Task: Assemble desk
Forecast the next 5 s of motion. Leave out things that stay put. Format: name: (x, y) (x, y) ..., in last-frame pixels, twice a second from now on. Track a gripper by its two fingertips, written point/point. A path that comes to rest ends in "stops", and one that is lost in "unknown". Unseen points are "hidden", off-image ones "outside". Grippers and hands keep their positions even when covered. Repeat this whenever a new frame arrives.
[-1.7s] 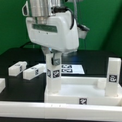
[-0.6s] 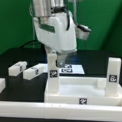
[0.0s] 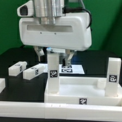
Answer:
gripper: (45, 62)/(64, 65) (41, 64)/(65, 65) (42, 65)/(61, 64) (47, 65)/(57, 64) (47, 64)/(57, 65) (49, 64)/(55, 66) (53, 64)/(54, 67) (53, 63)/(54, 68) (51, 62)/(61, 67) (47, 63)/(67, 66) (44, 64)/(68, 65)

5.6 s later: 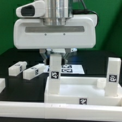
gripper: (49, 65)/(61, 64) (49, 65)/(60, 65) (49, 64)/(59, 65) (51, 64)/(57, 66) (53, 64)/(56, 67) (57, 64)/(55, 67) (58, 63)/(57, 69) (53, 63)/(63, 69) (48, 64)/(67, 69) (46, 65)/(69, 68) (49, 65)/(64, 66)

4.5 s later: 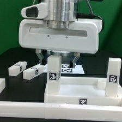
gripper: (46, 65)/(69, 68) (49, 65)/(64, 66) (51, 65)/(62, 66) (50, 65)/(59, 67) (51, 65)/(57, 68) (53, 65)/(55, 68) (56, 66)/(53, 68) (57, 65)/(53, 70) (54, 65)/(56, 70) (49, 65)/(63, 71) (45, 66)/(67, 69)

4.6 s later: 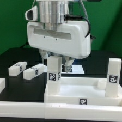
gripper: (48, 65)/(64, 71) (44, 66)/(67, 68) (48, 67)/(62, 68) (49, 67)/(60, 68) (49, 67)/(58, 68) (51, 67)/(56, 69) (53, 67)/(54, 69) (52, 65)/(56, 71) (48, 65)/(61, 70) (44, 66)/(66, 70) (43, 67)/(68, 69)

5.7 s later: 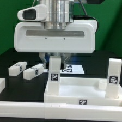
white desk leg: (54, 76) (53, 76) (48, 75) (47, 75) stops
white desk top: (84, 93) (83, 93) (78, 94) (77, 93) stops
white desk leg: (113, 79) (113, 79) (108, 82) (106, 82) stops
gripper: (49, 69)/(60, 69) (49, 68)/(59, 69) (42, 67)/(51, 69) (40, 66)/(52, 69) (48, 58)/(63, 62) (49, 58)/(65, 63) (58, 59)/(70, 64) (61, 60)/(71, 66) (71, 65)/(70, 71) (74, 69)/(71, 76) (71, 77)/(69, 86)

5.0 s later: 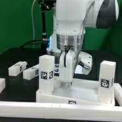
white desk leg: (47, 75) (47, 75) (48, 75) (45, 75) (47, 75) (57, 76) (67, 76) (86, 75) (95, 73) (100, 71) (100, 68)
white desk top: (77, 93) (77, 93) (78, 94) (74, 92) (73, 90) (77, 88) (73, 85) (78, 85) (77, 84) (80, 83) (77, 81)
white desk leg: (106, 82) (106, 82) (109, 82) (106, 79) (104, 76) (109, 72) (105, 67) (104, 65) (97, 61) (90, 60) (83, 58)
gripper: (71, 77)/(69, 86) (71, 80)/(69, 85) (70, 82)/(69, 83) (64, 80)/(64, 81) (60, 79)/(60, 79) (58, 79)/(59, 80) (51, 78)/(53, 79) (54, 80)/(56, 80) (55, 81)/(57, 81) (56, 83)/(58, 83) (58, 84)/(60, 84)

